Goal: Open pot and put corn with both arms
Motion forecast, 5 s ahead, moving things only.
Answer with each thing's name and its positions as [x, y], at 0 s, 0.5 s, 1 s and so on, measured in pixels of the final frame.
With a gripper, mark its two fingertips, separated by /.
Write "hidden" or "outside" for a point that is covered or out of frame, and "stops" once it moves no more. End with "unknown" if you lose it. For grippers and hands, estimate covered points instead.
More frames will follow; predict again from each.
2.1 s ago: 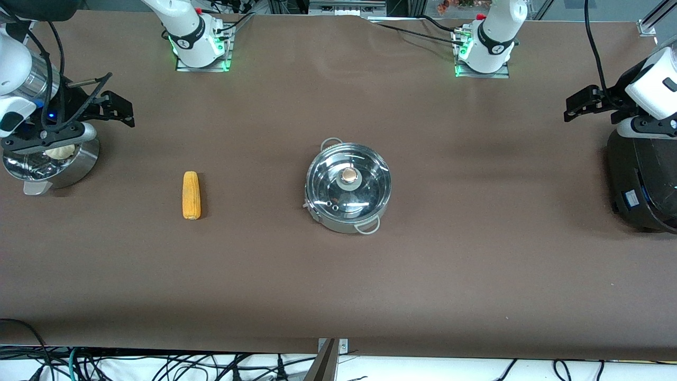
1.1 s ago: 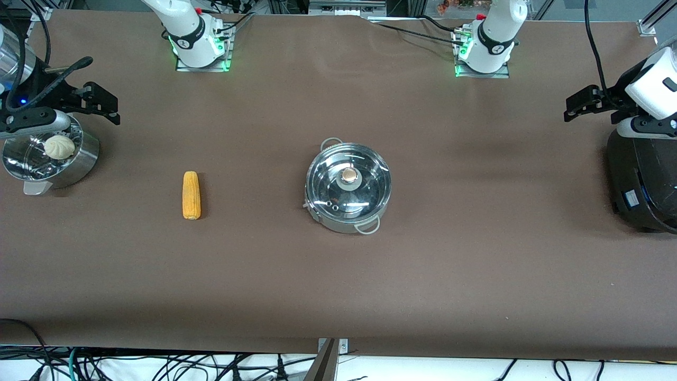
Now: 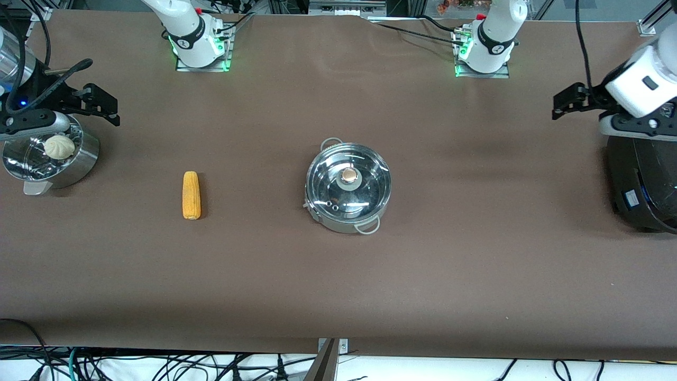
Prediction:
glass pot lid: [348, 182] [348, 182] [348, 182] [348, 182] [348, 182] [348, 182] [348, 182] [348, 182] [348, 180] [355, 173] [423, 184]
robot's left gripper: [555, 115]/[599, 119] [488, 120]/[530, 126] [420, 149]/[457, 157] [361, 168]/[395, 176] [335, 164]/[367, 168] [332, 172]/[363, 175] [333, 173]/[363, 176] [338, 175]/[358, 177] [340, 175]/[357, 177] [343, 161]/[362, 162] [413, 173]/[433, 172]
robot's right gripper: [72, 130]/[117, 123] [70, 130]/[115, 123] [70, 132]/[115, 125] [69, 132]/[114, 125] [68, 132]/[113, 126] [67, 134]/[112, 127] [66, 134]/[112, 127] [64, 134]/[109, 128] [64, 134]/[109, 128] [71, 143]/[115, 137] [110, 185]/[147, 179]

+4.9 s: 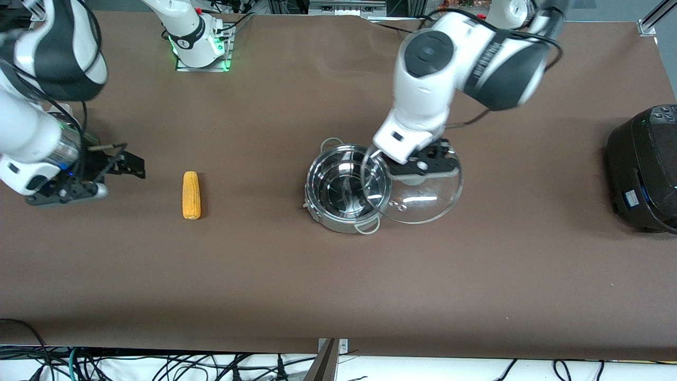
glass pot lid: [411, 181] [466, 195] [500, 204] [499, 202] [487, 199] stops
yellow corn cob: [191, 195] [191, 195] [191, 195] [191, 196] [186, 199] [235, 192] [301, 185] [336, 187] [342, 192] [350, 185] [348, 185]
robot's left gripper: [401, 169]/[421, 167] [483, 191]/[504, 191] [516, 208]/[535, 208] [498, 198]/[514, 200] [485, 194]/[500, 197] [481, 194]/[496, 197] [484, 193]/[513, 198] [515, 170]/[553, 174] [539, 143]/[581, 147] [554, 120]/[600, 122] [556, 122]/[600, 121]
robot's right gripper: [103, 180]/[141, 174] [147, 204]/[178, 198] [169, 206]/[196, 201] [185, 203]/[200, 201] [176, 210]/[190, 207] [227, 203]/[238, 202] [297, 182]/[308, 183] [328, 188]/[339, 190] [330, 190]/[349, 192] [317, 186]/[342, 190] [245, 193]/[280, 195]

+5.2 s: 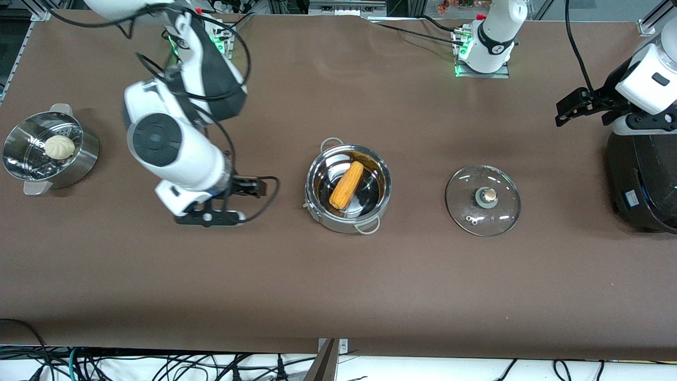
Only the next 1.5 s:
robot's right gripper: [219, 193]/[256, 194] [133, 152]/[172, 150] [83, 137]/[125, 132] [85, 133]/[126, 128]

